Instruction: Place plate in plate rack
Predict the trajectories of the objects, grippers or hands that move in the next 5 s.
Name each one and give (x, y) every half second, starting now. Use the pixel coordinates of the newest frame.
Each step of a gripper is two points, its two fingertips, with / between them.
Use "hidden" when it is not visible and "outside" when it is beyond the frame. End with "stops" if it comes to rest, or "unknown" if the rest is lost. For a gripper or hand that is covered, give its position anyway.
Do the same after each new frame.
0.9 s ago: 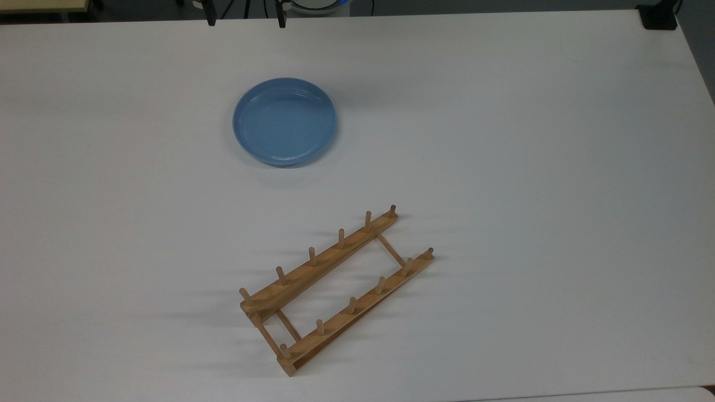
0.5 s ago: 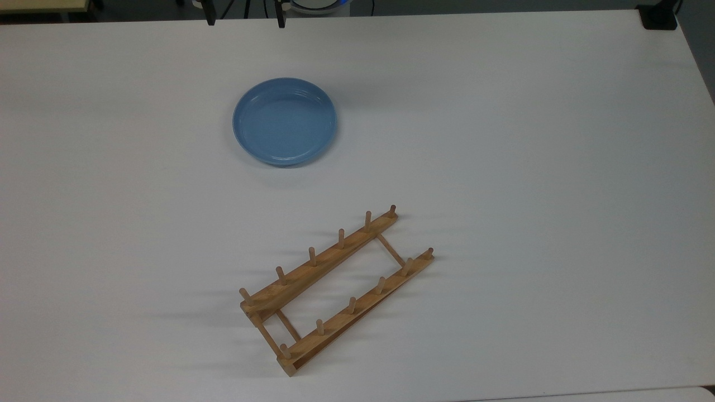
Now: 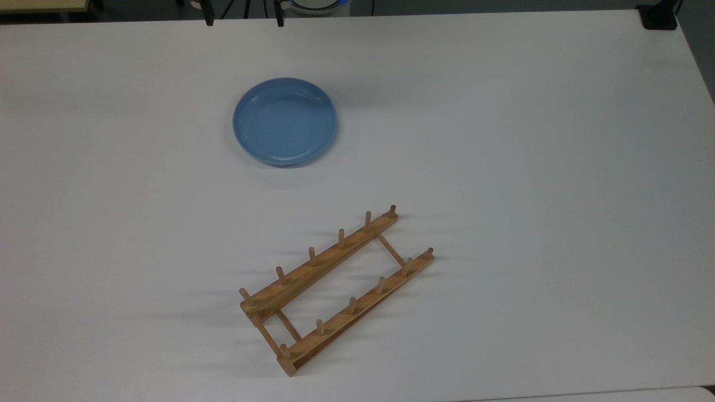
blue plate: (285, 122) (285, 122) (285, 122) (285, 122) (286, 127) (284, 132) (266, 130) (221, 126) (188, 162) (208, 205) (224, 262)
gripper: (215, 24)/(279, 25) (183, 38)/(244, 29) (200, 110)/(249, 100) (217, 139)/(252, 132) (227, 148)/(248, 144) (235, 147)/(238, 147) (211, 134)/(214, 134) (152, 109)/(155, 110) (106, 115)/(110, 116) (144, 144)/(147, 147) (166, 189)/(169, 192)

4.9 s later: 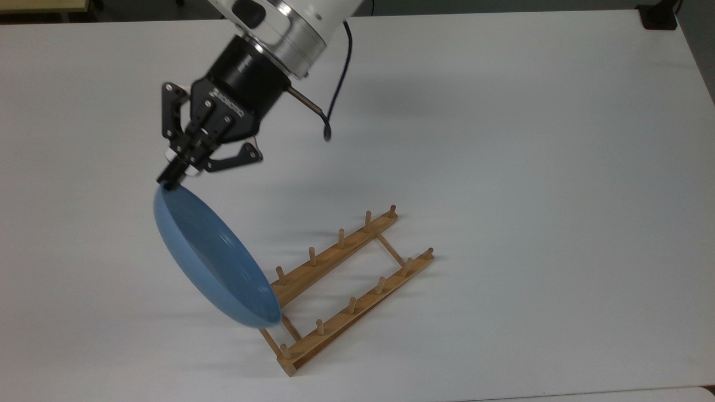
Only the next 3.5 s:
blue plate: (218, 256) (257, 299) (269, 308) (277, 312) stops
gripper: (160, 182)/(163, 184) (202, 229)/(205, 232) (210, 242)/(213, 244) (223, 254)/(226, 256) (206, 238)/(238, 265) (204, 189)/(260, 236) (231, 100)/(281, 141) (252, 4)/(303, 35)

